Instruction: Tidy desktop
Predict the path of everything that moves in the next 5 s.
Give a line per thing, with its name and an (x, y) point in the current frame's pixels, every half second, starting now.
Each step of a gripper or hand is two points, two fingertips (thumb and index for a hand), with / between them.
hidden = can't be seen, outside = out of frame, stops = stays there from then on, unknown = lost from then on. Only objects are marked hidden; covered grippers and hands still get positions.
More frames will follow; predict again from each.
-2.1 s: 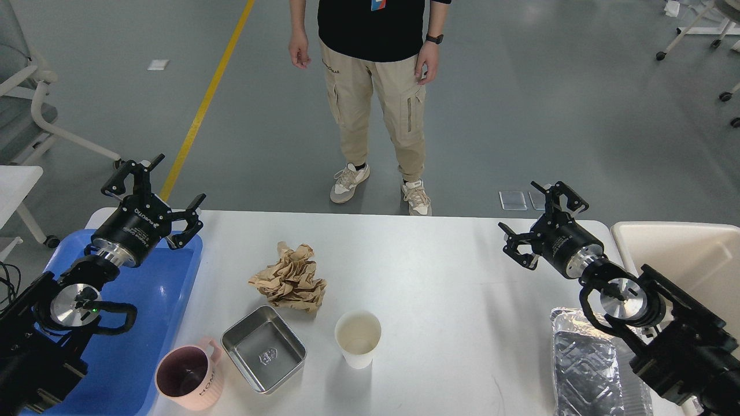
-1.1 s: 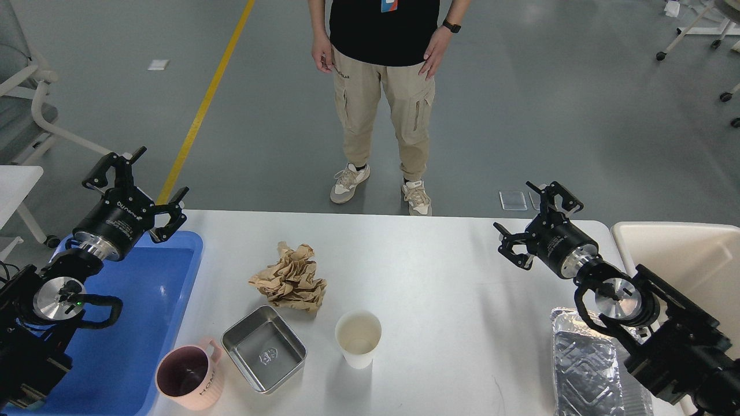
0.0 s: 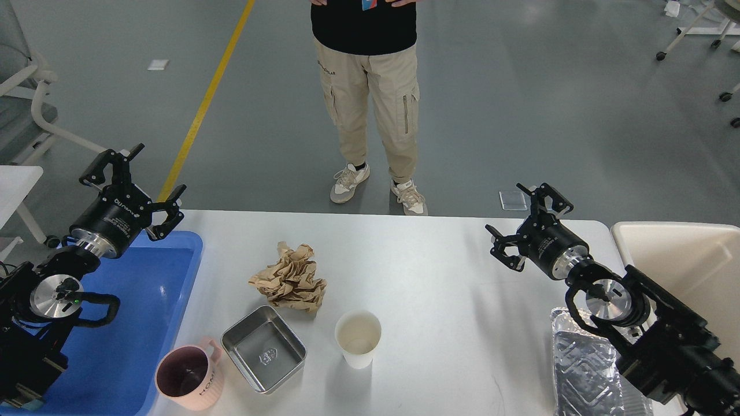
hand on the left: (323, 0)/(325, 5) (325, 0)/(330, 10) (294, 0)/(303, 14) (277, 0)/(288, 15) (285, 0)/(296, 15) stops
hand on the right: (395, 0)/(386, 1) (401, 0)/(389, 3) (380, 0)/(366, 8) (364, 0)/(350, 6) (372, 0)/(358, 8) stops
robot's left gripper: (146, 147)/(183, 184) (163, 158)/(194, 196) (202, 191)/(207, 231) (150, 246)/(137, 286) (87, 306)/(49, 341) (91, 305)/(51, 333) (93, 324)/(46, 326) (121, 345)/(83, 328) (177, 336)/(146, 319) (184, 357)/(160, 340) (178, 363)/(169, 355)
robot's right gripper: (516, 183)/(488, 221) (515, 184)/(487, 221) (515, 184)/(488, 221) (508, 190)/(482, 229) (502, 195)/(477, 234) (499, 203)/(475, 242) (496, 204)/(473, 243) (496, 203)/(472, 242) (496, 204)/(473, 243) (497, 202)/(474, 241) (502, 198)/(478, 237)

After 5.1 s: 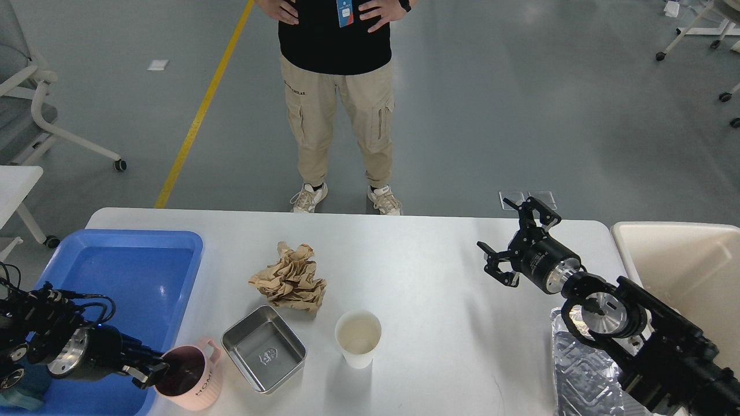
pink HOME mug: (190, 377) (187, 385) (175, 363) (133, 326) (78, 315) (35, 344) (39, 356) (64, 364) (78, 371) (88, 376) (88, 376)
robot's left gripper: (178, 363)/(170, 356) (177, 367)/(175, 365) (176, 353)/(175, 352) (127, 289)/(126, 288) (66, 291)/(64, 290) (3, 324)/(1, 323) (19, 337)/(16, 335) (46, 347)/(43, 345) (66, 356)/(53, 349) (74, 359)/(41, 342) (80, 299)/(37, 296)

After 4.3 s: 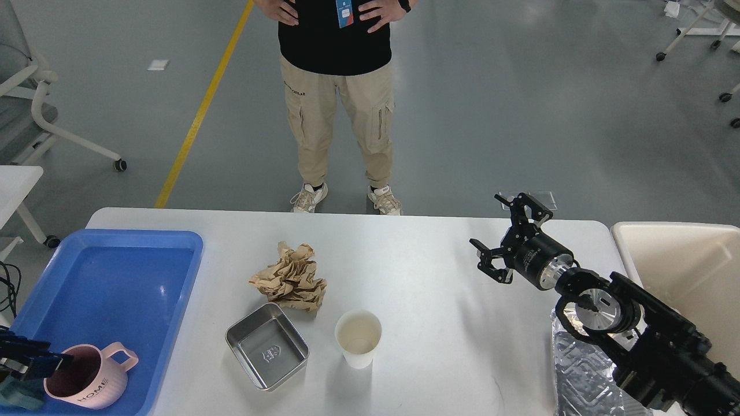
robot's left gripper: (74, 359)/(44, 343) (82, 335)/(41, 325) (49, 244)/outside (77, 216)/(34, 237) (116, 191)/(87, 220) (127, 220)/(94, 245) (96, 280)/(48, 294) (117, 324)/(69, 324) (181, 294)/(141, 279) (242, 311)/(213, 283) (251, 332)/(235, 309)
robot's right gripper: (494, 194)/(471, 234) (494, 192)/(472, 232) (495, 189)/(473, 230) (499, 187)/(476, 228) (506, 186)/(485, 227) (502, 192)/(482, 233) (497, 196)/(479, 237) (489, 197)/(472, 239) stops

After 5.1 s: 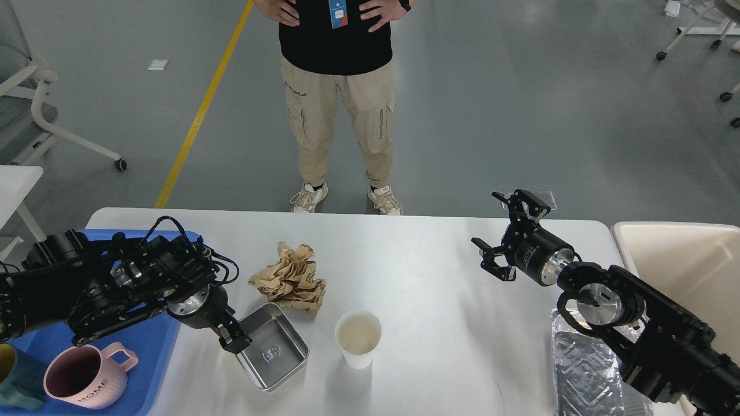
small stainless steel tray: (267, 346) (262, 351) (259, 348) (251, 309) (212, 257) (145, 214) (81, 229) (46, 253) (86, 275) (119, 297) (126, 305)
robot's left gripper: (248, 334)/(237, 316) (235, 326)/(233, 324) (232, 332)/(232, 332) (227, 284)/(227, 284) (182, 250)/(181, 249) (97, 202)/(95, 202) (36, 247)/(34, 247) (7, 266)/(4, 267) (61, 285)/(59, 285) (89, 298)/(73, 296) (108, 269)/(66, 264)

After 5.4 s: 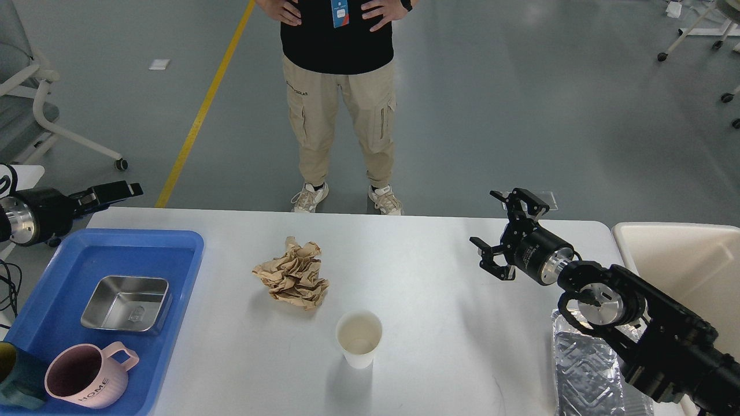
hand on the left: (290, 0)/(301, 16) (288, 0)/(297, 16) (288, 0)/(298, 16) (288, 0)/(299, 16) (288, 2)/(298, 18) (263, 34)/(265, 48) (198, 21)/(183, 46) (194, 10)/(183, 39) (268, 52)/(265, 64) (281, 45)/(281, 55) (281, 17)/(280, 25)
robot's left gripper: (132, 193)/(98, 206) (163, 127)/(148, 156) (137, 137)/(143, 175) (138, 167)/(159, 205) (132, 178)/(152, 215) (138, 167)/(158, 205) (146, 152)/(165, 191) (154, 146)/(172, 185) (151, 133)/(184, 173) (135, 134)/(183, 168) (144, 144)/(191, 179)
robot's right gripper: (488, 191)/(470, 232) (493, 190)/(475, 232) (497, 195)/(480, 237) (503, 195)/(487, 237) (544, 180)/(528, 223) (574, 168)/(572, 212) (645, 229)/(671, 263) (737, 251)/outside (729, 254)/outside (736, 267)/outside (704, 319)/outside

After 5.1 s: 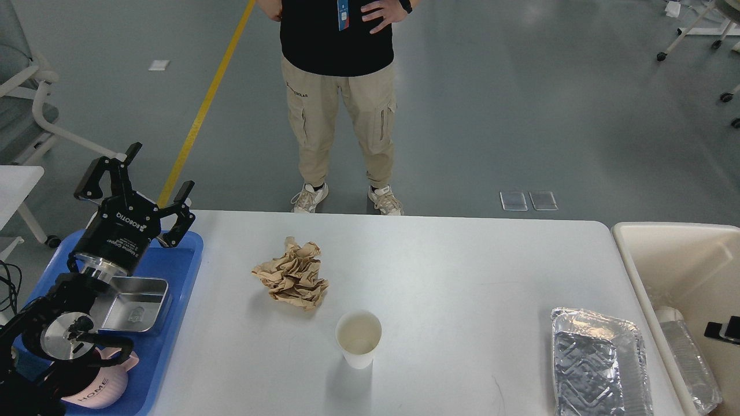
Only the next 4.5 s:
aluminium foil tray: (599, 366) (599, 366) (599, 366) (599, 366) (599, 366) (599, 366) (599, 366) (600, 364) (599, 360) (627, 349)
robot's left gripper: (146, 144)/(192, 179) (147, 145)/(193, 180) (152, 146)/(196, 182) (144, 139)/(187, 176) (137, 138)/(181, 176) (133, 136)/(177, 174) (132, 136)/(176, 174) (128, 137)/(171, 175) stops
robot's right gripper: (697, 335)/outside (681, 405)/outside (642, 410)/outside (597, 415)/outside (581, 384)/outside (594, 394)/outside outside (596, 415)/outside outside (634, 411)/(634, 411)

